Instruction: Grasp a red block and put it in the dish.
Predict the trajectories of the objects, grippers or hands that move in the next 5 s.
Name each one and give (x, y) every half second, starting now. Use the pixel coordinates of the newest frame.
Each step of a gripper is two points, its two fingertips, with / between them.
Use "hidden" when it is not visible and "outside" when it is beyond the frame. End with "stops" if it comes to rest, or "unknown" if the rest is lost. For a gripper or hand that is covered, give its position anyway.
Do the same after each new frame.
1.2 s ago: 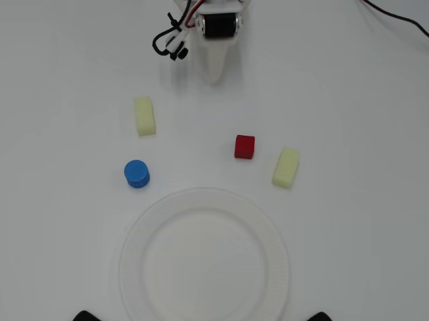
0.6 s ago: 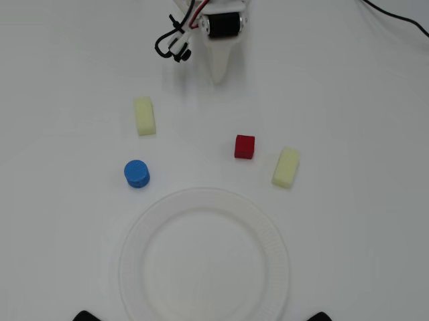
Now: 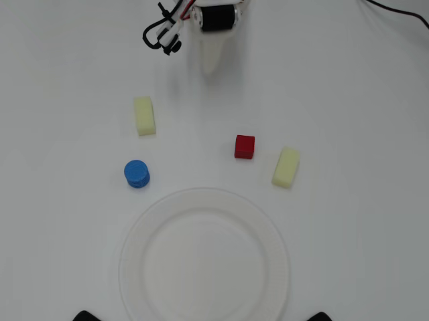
red block: (245, 146) (245, 146) (245, 146) (245, 146) (246, 131) (238, 121) (225, 161) (210, 218) (200, 237) (196, 250) (193, 263)
white robot gripper: (207, 74)/(209, 70) (233, 132)/(236, 111) (239, 151)/(243, 120) (242, 157)/(245, 124) (241, 145)/(246, 123) (233, 136)/(238, 119) (222, 179)/(225, 158) (208, 236)/(211, 214) (196, 254)/(201, 233) (197, 251)/(200, 219) (200, 228)/(201, 182)

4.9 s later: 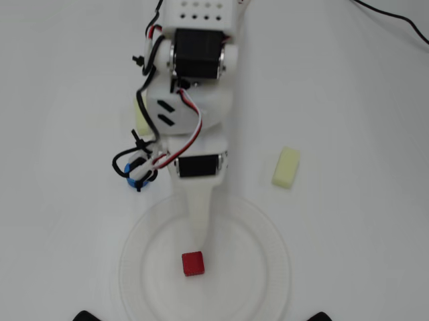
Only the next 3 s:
white robot gripper: (199, 247)/(200, 204) (204, 109)/(205, 66) (205, 90)/(206, 58) (203, 96)/(204, 77) (200, 86)/(202, 79) stops

